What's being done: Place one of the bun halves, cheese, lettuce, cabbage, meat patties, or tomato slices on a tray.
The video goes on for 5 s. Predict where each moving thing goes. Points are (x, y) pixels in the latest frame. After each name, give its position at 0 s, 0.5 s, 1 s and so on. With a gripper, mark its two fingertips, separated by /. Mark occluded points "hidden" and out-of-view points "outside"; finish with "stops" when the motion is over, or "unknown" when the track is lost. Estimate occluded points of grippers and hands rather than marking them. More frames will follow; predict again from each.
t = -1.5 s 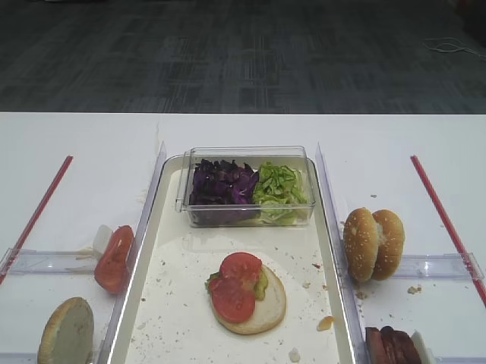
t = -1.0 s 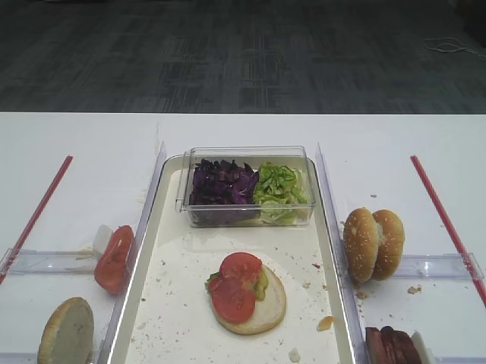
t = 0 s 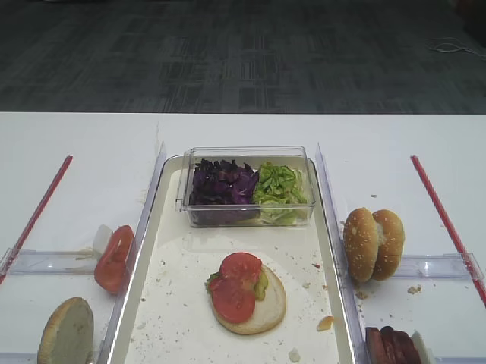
robot's right gripper: outside outside outside outside (428, 343)/(484, 340) (355, 357)/(406, 349) (340, 357)/(390, 350) outside/(387, 358) outside/(381, 360) (323, 361)/(372, 355) (329, 360)/(377, 352)

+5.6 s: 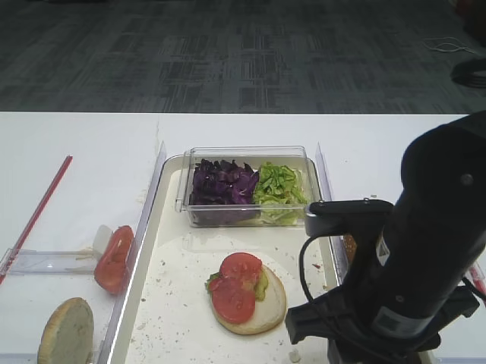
round reddish meat slice: hidden hidden hidden hidden hidden (377, 351) (376, 342) (373, 334) (364, 314) (348, 280) (332, 247)
robot's right gripper: outside/(374, 359) outside/(390, 359) (378, 362)/(390, 361) (379, 360)/(390, 357) (375, 349)/(386, 346) (373, 345)/(384, 342) (368, 335)/(378, 332) (369, 326)/(380, 323) (369, 311)/(380, 309) (401, 251)/(412, 249) (358, 240)/(368, 239)

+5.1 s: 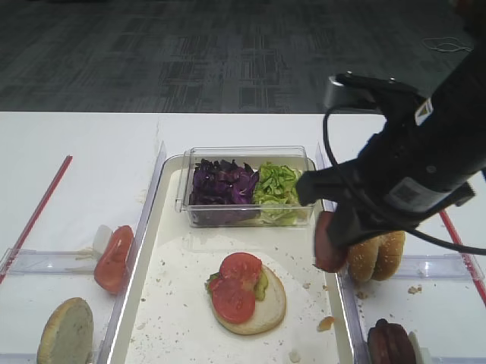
round reddish meat slice: (330, 242) (282, 257) (235, 272) (230, 279) (240, 287) (244, 289) stops
robot's right gripper: (330, 236)/(339, 236) (250, 221)/(258, 222) (234, 263)/(241, 264) (236, 271)/(243, 271) (239, 275)/(252, 276) (232, 284)/(277, 284) (227, 228)/(277, 229) (254, 211)/(305, 207) (313, 222)/(359, 200) (436, 196)/outside (481, 203)/outside

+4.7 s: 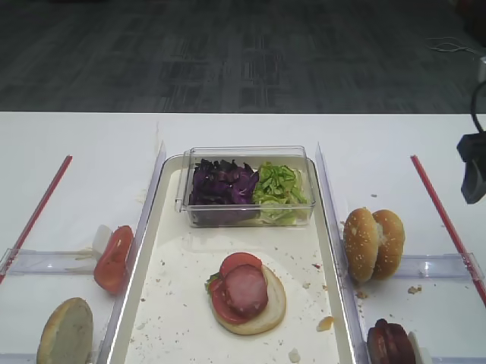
robot's right gripper: (480, 196)/outside (484, 214)/outside outside outside outside outside outside stops

